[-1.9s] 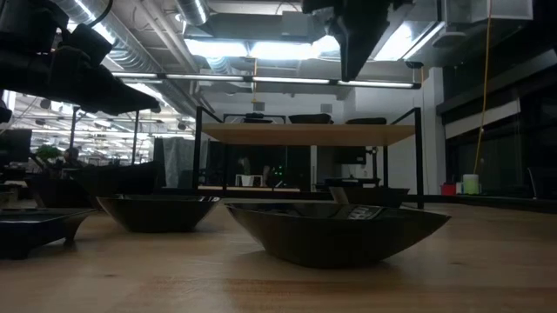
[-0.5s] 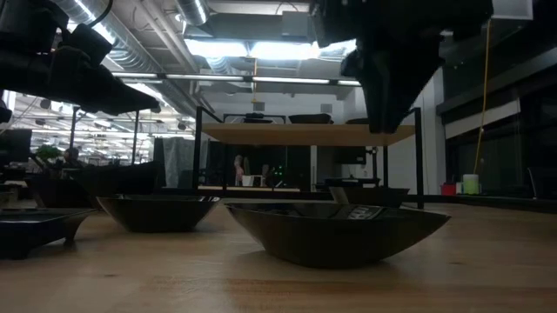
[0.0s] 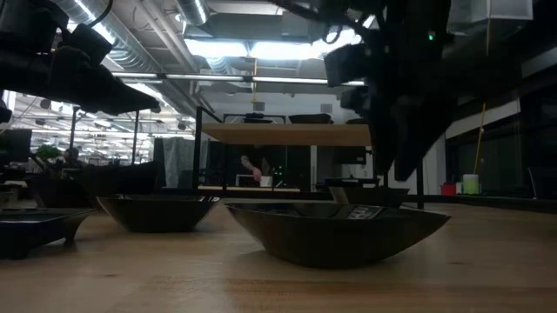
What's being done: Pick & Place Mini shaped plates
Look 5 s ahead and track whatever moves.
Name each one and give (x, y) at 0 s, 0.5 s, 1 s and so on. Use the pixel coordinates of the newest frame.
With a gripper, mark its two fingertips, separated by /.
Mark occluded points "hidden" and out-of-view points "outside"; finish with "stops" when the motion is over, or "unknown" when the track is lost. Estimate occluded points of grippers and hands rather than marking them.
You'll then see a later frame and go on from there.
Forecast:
small black angular dish: (369, 200) (369, 200) (369, 200) (372, 200) (371, 184) (359, 137) (346, 90) (318, 58) (312, 66) (312, 87) (312, 105)
robot's right gripper: (391, 181)/(374, 175) (383, 192)/(369, 182) (375, 204)/(363, 193) (371, 199)/(370, 198) (368, 177)/(368, 177) (358, 136)/(358, 136) (344, 77)/(344, 77) (315, 48)/(315, 48) (310, 60)/(310, 60) (310, 83)/(310, 83) (310, 101)/(310, 101)

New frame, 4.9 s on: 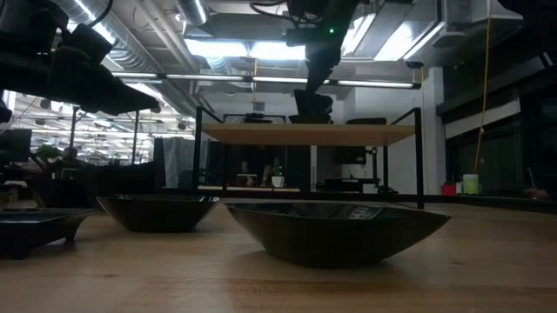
small black angular dish: (312, 104) (312, 106) (311, 111) (311, 116) stops
robot's right gripper: (309, 100)/(309, 100) (310, 101)/(310, 100) (309, 101)/(310, 100) (307, 101)/(308, 100) (307, 99)/(307, 99) (300, 86)/(300, 87) (303, 73)/(303, 73) (343, 118)/(343, 118) (421, 134)/(420, 135) (512, 165)/(510, 166) outside

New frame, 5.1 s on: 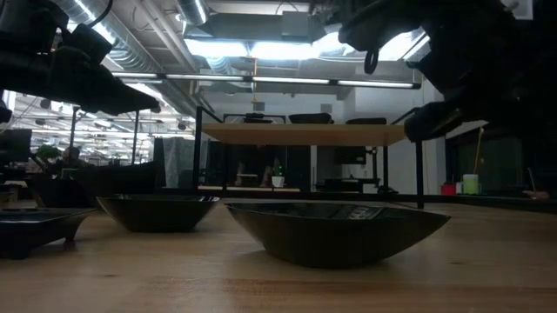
small black angular dish: hidden hidden hidden hidden hidden hidden hidden (515, 130) (473, 107) (403, 69) (343, 59)
robot's right gripper: outside outside outside outside outside outside outside (524, 187)/(523, 187) (449, 117)/(449, 117) (366, 68)/(366, 68) (322, 60)/(322, 60)

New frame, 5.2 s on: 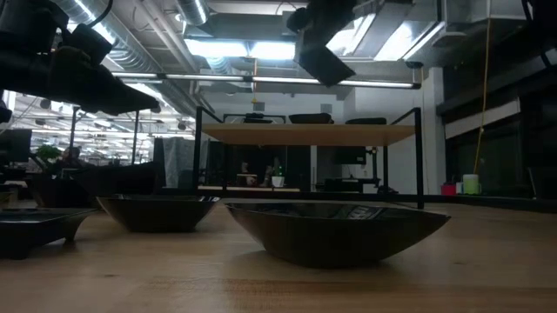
small black angular dish: (323, 61) (297, 62) (310, 77) (314, 85) (313, 94) (313, 107) (313, 117) stops
robot's right gripper: (311, 57)/(311, 58) (299, 54)/(298, 54) (315, 70)/(315, 70) (318, 80)/(318, 80) (315, 94)/(315, 94) (317, 96)/(317, 96) (317, 96)/(317, 96) (317, 95)/(316, 95) (318, 91)/(318, 91) (313, 81)/(313, 81) (307, 64)/(307, 64)

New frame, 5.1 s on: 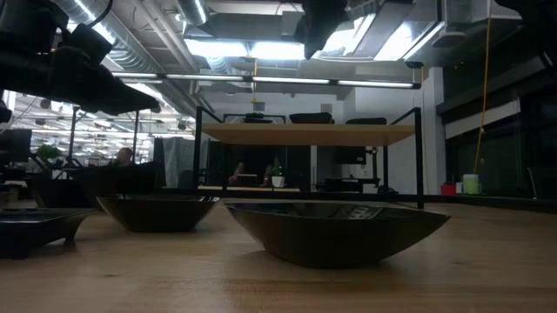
robot's right gripper: (307, 60)/(307, 60) (307, 45)/(307, 45) (328, 90)/(328, 90) (318, 101)/(318, 101) (332, 85)/(330, 86) (352, 109)/(348, 112) (334, 126)/(332, 127) (363, 141)/(357, 142) (341, 168)/(314, 169) (299, 191)/(288, 188) (309, 217)/(300, 211)

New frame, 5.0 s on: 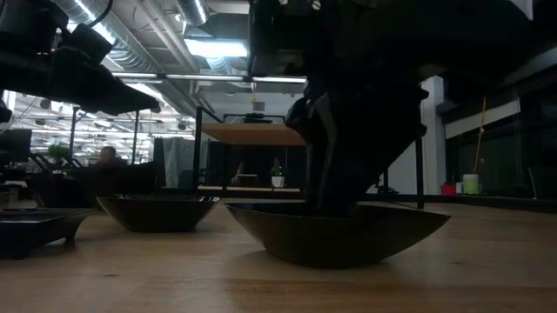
black leaf-shaped dish: (336, 233) (338, 213) (379, 227) (355, 183) (312, 136) (316, 99) (321, 71) (327, 58) (332, 45) (336, 44) (335, 61)
robot's right gripper: (309, 217)/(300, 211) (306, 219)/(306, 218) (331, 195)/(331, 195) (316, 151)/(316, 151) (290, 116)/(290, 116) (279, 94)/(279, 95) (305, 44)/(304, 44) (325, 12)/(325, 12) (344, 38)/(344, 38) (334, 39)/(334, 39) (346, 59)/(346, 59)

